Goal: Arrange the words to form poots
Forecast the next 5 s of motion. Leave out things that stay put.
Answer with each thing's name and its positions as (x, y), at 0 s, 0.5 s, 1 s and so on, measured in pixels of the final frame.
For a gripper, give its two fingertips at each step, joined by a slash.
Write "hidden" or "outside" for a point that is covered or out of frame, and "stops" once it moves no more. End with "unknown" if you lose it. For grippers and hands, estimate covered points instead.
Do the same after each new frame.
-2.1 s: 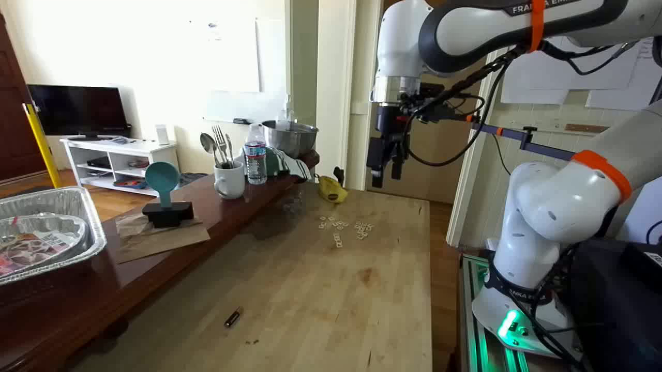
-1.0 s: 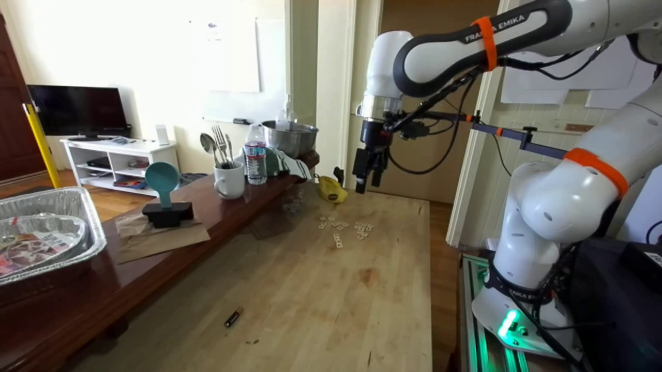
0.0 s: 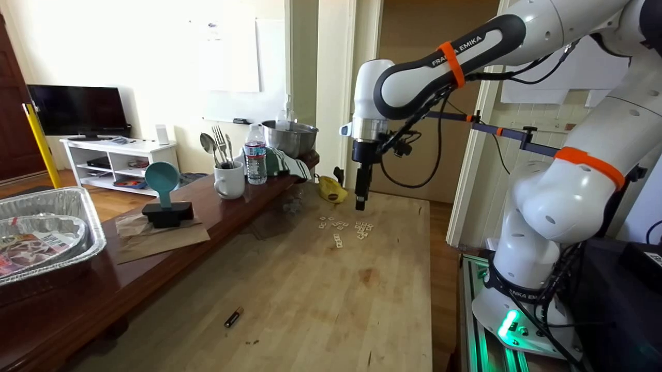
gripper: (364, 200)/(360, 210) (353, 202)/(358, 219) (342, 211)/(346, 228) (342, 213)/(345, 230) (341, 212)/(342, 228) (336, 222)/(337, 230) (336, 233)/(336, 234) (336, 236)/(336, 236) (336, 236)/(336, 237) (336, 234)/(336, 234) (330, 226)/(330, 226)

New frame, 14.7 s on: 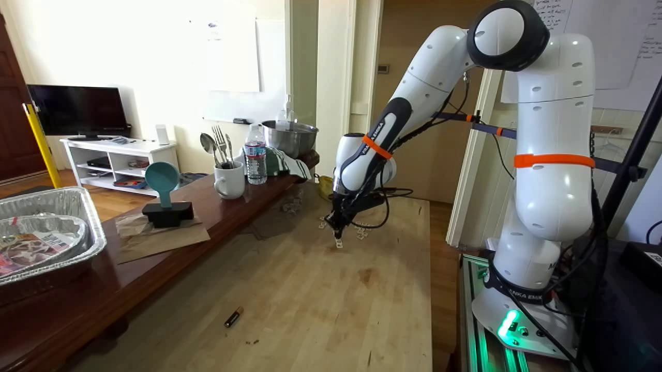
gripper: (338, 237)/(338, 237) (336, 233)/(335, 234) (333, 228)/(333, 228) (332, 226)/(332, 226) (331, 228)/(331, 228) (331, 229)/(331, 229) (331, 229)/(331, 230) (331, 230)/(331, 230) (332, 230)/(332, 230) (329, 226)/(329, 227) (329, 227)/(328, 234)

